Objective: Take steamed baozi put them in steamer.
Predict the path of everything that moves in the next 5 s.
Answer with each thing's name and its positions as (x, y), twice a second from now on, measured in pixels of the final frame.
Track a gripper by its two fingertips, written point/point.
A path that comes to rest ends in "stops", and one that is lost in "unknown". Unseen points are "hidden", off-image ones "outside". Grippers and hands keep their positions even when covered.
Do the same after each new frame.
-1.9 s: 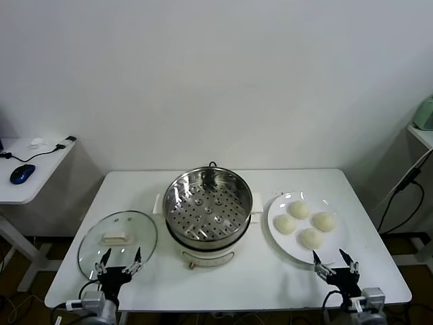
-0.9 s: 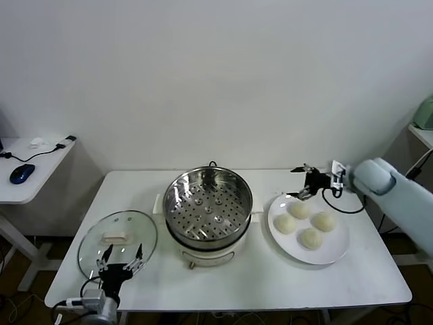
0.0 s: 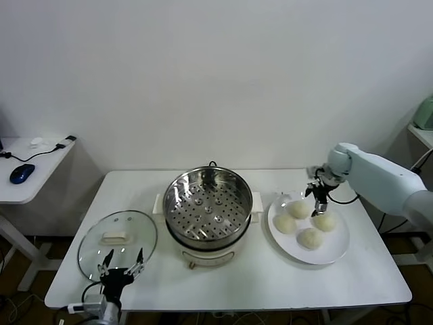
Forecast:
white steamed baozi: (300, 209) (299, 209) (282, 185) (265, 160) (242, 173) (219, 186) (210, 191) stops
robot's right gripper: (306, 197)/(310, 217) (300, 200)/(304, 219) (299, 195)/(302, 209) (244, 155)/(254, 168) (212, 181)/(229, 186) (204, 189)/(220, 193) (198, 186)/(222, 192) (253, 160)/(274, 178) (298, 197)/(306, 220) (293, 210)/(296, 232) (287, 213)/(289, 235)

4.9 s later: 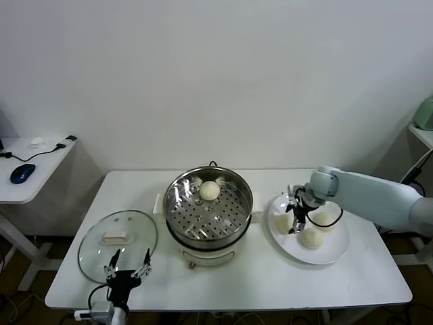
white steamed baozi: (285, 223) (285, 222) (260, 195) (228, 177) (197, 195) (185, 207) stops
robot's left gripper: (120, 250)/(148, 248) (121, 249)/(150, 248) (122, 247)/(151, 246) (124, 243)/(153, 243) (127, 242)/(155, 242) (127, 242)/(156, 242) (127, 240)/(156, 240) (122, 242)/(151, 241) (122, 244)/(150, 244) stops
robot's right gripper: (288, 213)/(290, 234) (286, 213)/(288, 231) (279, 178)/(282, 197) (219, 172)/(222, 193) (191, 194)/(192, 214) (185, 196)/(185, 219) (227, 176)/(233, 199) (307, 197)/(315, 220) (315, 222)/(322, 245) (310, 226)/(315, 249) (308, 227)/(313, 245)

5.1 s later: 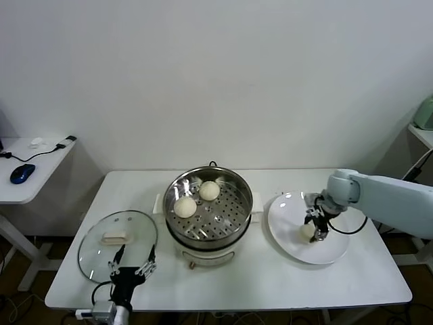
white steamed baozi: (309, 232) (275, 179) (227, 204) (210, 225) (207, 228) stops
white steamed baozi: (325, 221) (325, 221) (325, 221) (325, 221) (325, 221) (325, 221) (325, 221) (325, 221) (325, 221) (324, 213) (288, 180)
robot's right gripper: (307, 223)/(312, 241) (266, 170)/(278, 187) (210, 202)/(232, 209) (200, 226)/(221, 227) (194, 224)/(222, 225) (246, 171)/(271, 183) (315, 184)/(329, 205) (325, 206)/(334, 227) (324, 210)/(331, 231) (326, 208)/(331, 225) (291, 169)/(296, 187)

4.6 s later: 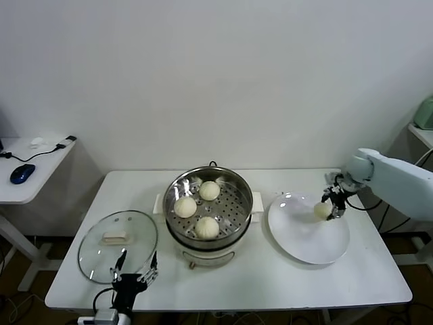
white steamed baozi: (323, 211) (279, 172) (233, 192) (232, 199) (230, 205) stops
robot's left gripper: (126, 251)/(155, 251) (127, 249)/(156, 249) (127, 248)/(156, 249) (126, 248)/(155, 248) (125, 246)/(154, 247) (126, 244)/(155, 245) (122, 240)/(152, 240) (113, 237)/(143, 237) (89, 230)/(119, 236) (94, 235)/(110, 247) (103, 230)/(113, 243)
robot's right gripper: (324, 203)/(329, 220) (279, 165)/(284, 184) (236, 183)/(241, 203) (233, 197)/(238, 216) (225, 193)/(231, 215) (219, 159)/(220, 183) (265, 127)/(248, 143) (320, 174)/(298, 181) (331, 224)/(307, 227) (333, 229)/(308, 231) (336, 234)/(311, 235)

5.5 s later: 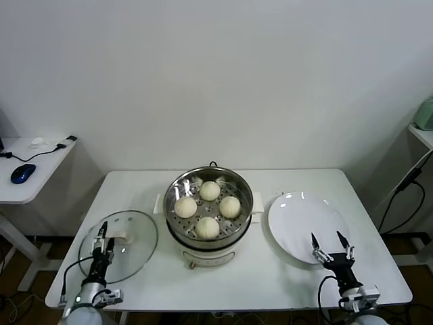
glass lid with white handle: (118, 246) (118, 246) (114, 244) (115, 215) (138, 197) (185, 197) (208, 200) (209, 203) stops
robot's left gripper: (106, 222)/(113, 236) (109, 227)/(112, 233) (107, 227)/(108, 228) (81, 198)/(82, 199) (120, 175)/(121, 176) (176, 174)/(176, 175) (198, 177)/(198, 179) (201, 180)/(201, 182) (200, 181)/(200, 183) (202, 179)/(203, 186) (201, 174)/(207, 193)

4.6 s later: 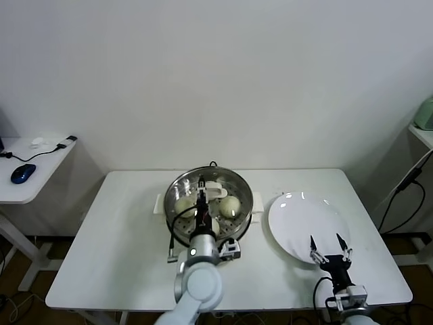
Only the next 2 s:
robot's left gripper: (202, 177)/(204, 187) (199, 173)/(207, 193) (160, 163)/(184, 180) (115, 195)/(145, 201) (111, 224)/(138, 224)

